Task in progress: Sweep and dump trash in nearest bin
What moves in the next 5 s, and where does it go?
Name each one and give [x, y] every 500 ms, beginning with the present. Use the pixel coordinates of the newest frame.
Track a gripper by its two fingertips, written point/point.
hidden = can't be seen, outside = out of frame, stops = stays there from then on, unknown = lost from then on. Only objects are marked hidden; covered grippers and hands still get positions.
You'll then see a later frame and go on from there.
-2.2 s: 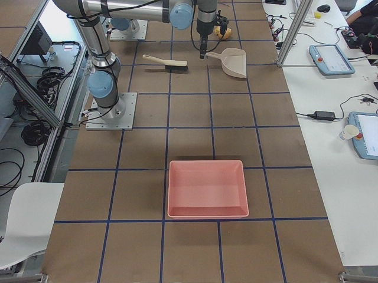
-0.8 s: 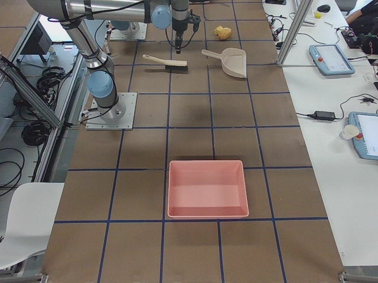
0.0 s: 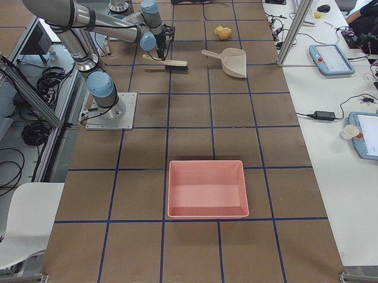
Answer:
beige dustpan: [231, 61] [231, 61] [231, 61] [231, 61] [231, 61] [231, 61] [231, 61] [232, 60] [232, 58] [234, 47] [235, 27]
robot's left gripper: outside/[200, 4] [209, 15]/[208, 22] [214, 32]/[213, 39] [211, 45]/[210, 54] [210, 50]/[209, 59] [210, 52]/[209, 60] [210, 52]/[209, 58] [209, 54]/[209, 59] [210, 54]/[210, 57] [214, 41]/[214, 44] [213, 19]/[212, 22]
robot's right gripper: [165, 50]/[163, 60] [162, 55]/[159, 65] [159, 55]/[157, 65] [157, 56]/[154, 65] [156, 55]/[153, 65] [154, 56]/[151, 66] [156, 54]/[153, 64] [157, 55]/[155, 65] [157, 55]/[154, 65] [156, 59]/[155, 62] [159, 56]/[158, 59]

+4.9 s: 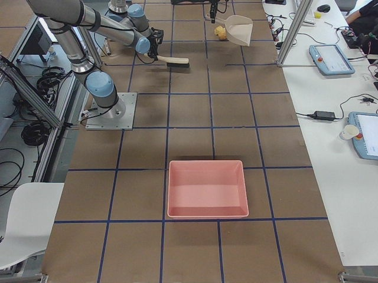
beige brush with black bristles: [171, 60] [185, 49] [199, 40] [213, 38] [222, 37] [223, 37] [222, 35] [219, 29] [216, 22] [213, 14] [220, 19]
beige dustpan: [236, 28] [231, 18] [226, 10] [222, 7] [218, 8] [216, 13] [217, 17] [217, 19] stops
yellow sponge piece: [217, 31] [217, 31] [217, 31] [217, 31] [217, 31] [217, 31] [216, 31] [214, 29] [211, 26] stops
golden bread piece: [224, 31] [224, 31] [224, 31] [224, 31] [224, 31] [224, 31] [224, 30] [223, 28] [221, 25] [219, 22] hidden
orange potato-like lump: [224, 35] [224, 35] [224, 35] [224, 35] [224, 35] [224, 35] [224, 33] [225, 30] [226, 27] stops
robot's left gripper: [214, 21]/[213, 24] [210, 8]/[208, 10] outside outside outside outside [211, 1]/[208, 1] [211, 3]/[208, 3] stops
robot's right gripper: [157, 57]/[157, 60] [168, 44]/[168, 47] [186, 37]/[186, 40] [205, 31]/[205, 33] [209, 34]/[209, 36] [213, 35]/[213, 37] [211, 33]/[212, 35] [204, 30]/[205, 33] [201, 21]/[202, 23] [199, 14]/[199, 16] [207, 17]/[207, 19]

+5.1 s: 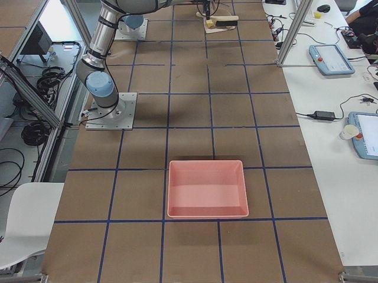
beige brush with black bristles: [221, 19] [208, 29] [195, 38] [188, 45] [186, 50] [184, 56] [180, 56] [176, 56] [173, 56] stops
beige dustpan: [220, 21] [221, 12] [222, 4] hidden hidden hidden hidden hidden hidden hidden hidden
yellow sponge piece: [210, 24] [213, 14] [216, 5] hidden hidden hidden hidden hidden hidden hidden hidden
robot's left gripper: [212, 4]/[208, 5] [214, 5]/[211, 5] outside outside outside outside outside outside outside outside outside
robot's right gripper: [208, 18]/[208, 20] [207, 26]/[207, 28] [188, 34]/[188, 36] [166, 39]/[165, 42] [162, 47]/[162, 50] [168, 54]/[168, 56] [171, 54]/[171, 57] [164, 53]/[164, 56] [160, 54]/[160, 56] stops

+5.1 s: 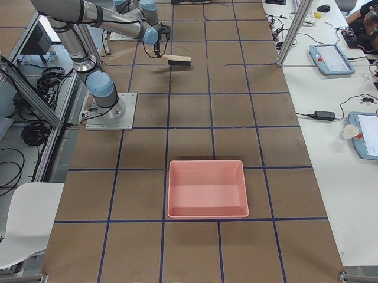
robot's right gripper: [159, 55]/[159, 58] [159, 55]/[159, 58] [159, 55]/[159, 58] [159, 55]/[159, 59] [161, 49]/[161, 58] [170, 45]/[171, 54] [183, 37]/[183, 46] [197, 25]/[197, 36] [206, 26]/[204, 37] [207, 39]/[205, 51] [208, 41]/[206, 52]

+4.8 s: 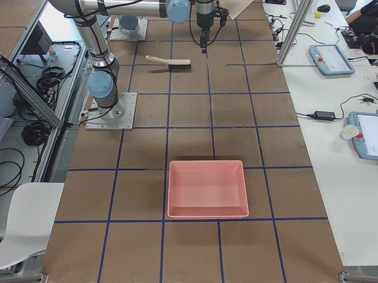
beige dustpan: [234, 4] [237, 18] [239, 32] [239, 42] [237, 50] [234, 57] [233, 59] [232, 60] stops
robot's left gripper: outside [220, 7]/[218, 9] [220, 26]/[219, 29] [216, 40]/[216, 42] [214, 49]/[213, 51] [213, 52]/[212, 55] [211, 54]/[211, 57] [210, 54]/[210, 57] [212, 32]/[212, 40] outside/[204, 5] outside

